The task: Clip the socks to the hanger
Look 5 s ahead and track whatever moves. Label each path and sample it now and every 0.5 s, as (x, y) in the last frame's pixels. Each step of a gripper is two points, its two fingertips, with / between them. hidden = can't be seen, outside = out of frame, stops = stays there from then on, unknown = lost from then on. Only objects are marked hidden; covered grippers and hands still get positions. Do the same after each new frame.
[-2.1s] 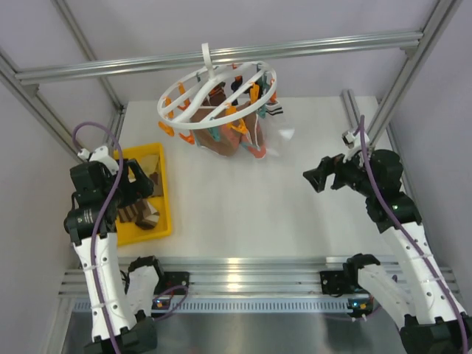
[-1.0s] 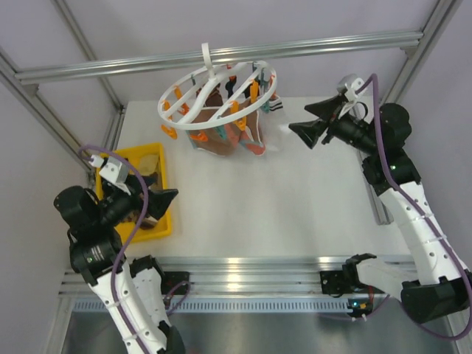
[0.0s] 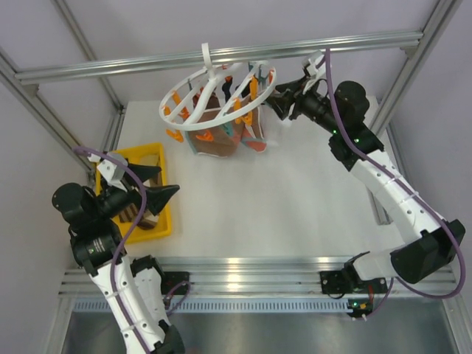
robot's left gripper: (161, 167)/(177, 183) (157, 157)/(174, 173) (152, 141)/(169, 159) (190, 98)/(201, 110) (220, 150)/(230, 165) (239, 144)/(253, 156) (242, 133)/(254, 140) (242, 137)/(245, 139) stops
robot's right gripper: (264, 96)/(274, 88) (264, 97)/(264, 97) (247, 122)/(247, 122) (246, 126)/(246, 126) (251, 122)/(251, 122) (250, 124)/(250, 124) (247, 125)/(247, 125) (244, 134)/(251, 129) (239, 141)/(249, 129) (236, 138)/(246, 127) (237, 134)/(246, 125)

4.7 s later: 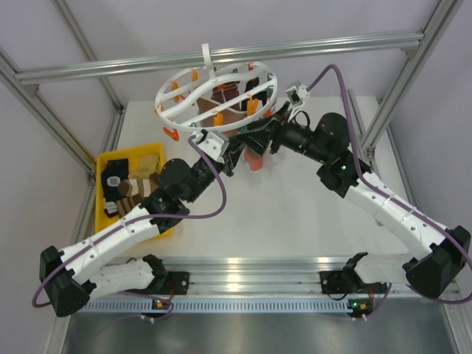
robot's left gripper: (243, 138)/(247, 140) (244, 138)/(247, 141) (245, 139)/(250, 144) (228, 160)/(237, 171) (169, 160)/(178, 163) (198, 149)/(206, 155) (233, 144)/(241, 151) (244, 136)/(252, 142) (244, 136)/(247, 138) stops
robot's right gripper: (237, 134)/(246, 126) (235, 135)/(245, 125) (239, 131)/(241, 129) (241, 130)/(241, 129) stops

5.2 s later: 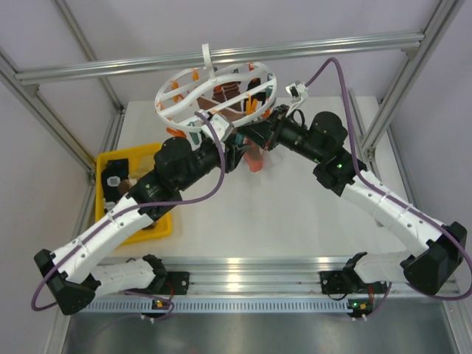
brown striped sock: (138, 212) (138, 212) (138, 212) (138, 212) (138, 212) (138, 212) (139, 212) (140, 212) (145, 209) (163, 202) (190, 194)
robot's left gripper: (239, 136)/(249, 144) (165, 136)/(179, 144) (115, 178)/(132, 178) (143, 207)/(152, 215) (128, 201)/(139, 208) (135, 209)/(141, 218) (138, 198)/(141, 208) (139, 204)/(139, 206) (139, 193)/(139, 193) (152, 168)/(152, 168) (171, 163)/(171, 163)

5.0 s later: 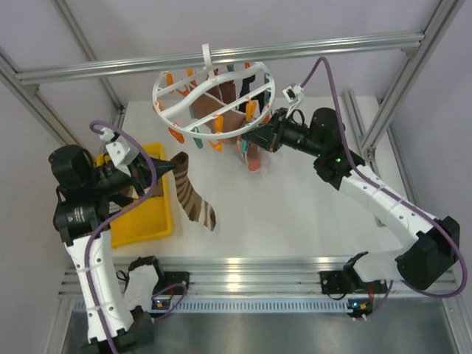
brown striped sock: (192, 194) (218, 199) (245, 205) (237, 188) (233, 182) (234, 180) (239, 175) (240, 181) (236, 216) stops
robot's left gripper: (173, 163)/(173, 163) (208, 172)/(208, 172) (239, 178)/(239, 178) (236, 163)/(236, 163) (235, 160)/(235, 160) (235, 155)/(235, 155) (238, 154)/(238, 154) (239, 152)/(239, 152) (226, 151)/(233, 159) (234, 190)/(238, 198) (242, 215)/(245, 224)

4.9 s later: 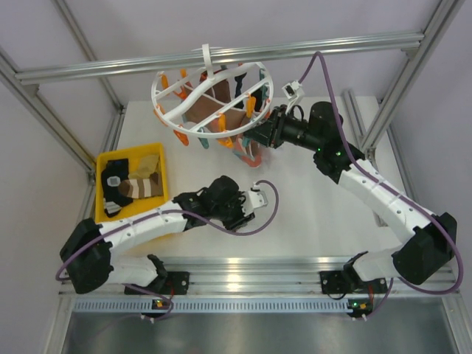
brown striped sock: (236, 216) (236, 216) (242, 209) (239, 191) (238, 176) (241, 172) (243, 171) (245, 171) (243, 156) (248, 156) (258, 152)
robot's left gripper: (243, 215)/(246, 224) (242, 217)/(243, 220) (244, 207)/(244, 207) (230, 187)/(230, 187) (238, 172)/(238, 172) (242, 164)/(242, 164) (243, 160)/(243, 160) (243, 154)/(243, 154) (240, 145)/(240, 145) (242, 145)/(242, 145) (239, 143)/(246, 153)
robot's right gripper: (245, 132)/(248, 131) (245, 132)/(248, 131) (245, 132)/(248, 131) (245, 132)/(247, 131) (244, 131)/(246, 130) (244, 131)/(246, 130) (244, 131)/(246, 130) (244, 132)/(246, 130) (241, 135)/(247, 133) (241, 134)/(253, 130) (256, 120)/(268, 116)

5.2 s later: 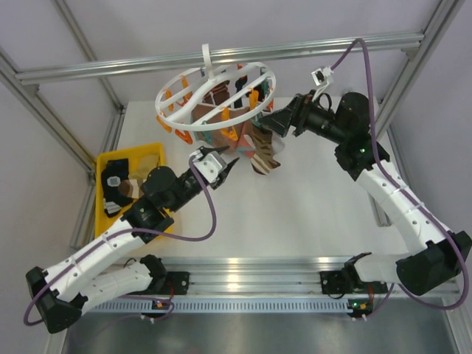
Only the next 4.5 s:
robot's left gripper: (229, 147)/(238, 157) (223, 143)/(237, 154) (228, 132)/(241, 141) (232, 132)/(245, 143) (233, 129)/(244, 137) (234, 129)/(246, 138) (244, 129)/(255, 139) (249, 124)/(252, 126) (246, 126)/(249, 129) (245, 129)/(249, 132)
robot's right gripper: (260, 118)/(273, 113) (263, 118)/(276, 113) (269, 125)/(278, 114) (257, 135)/(265, 122) (255, 135)/(263, 121) (245, 140)/(253, 125) (246, 135)/(255, 120) (250, 132)/(259, 117) (249, 140)/(257, 125) (244, 134)/(253, 117)

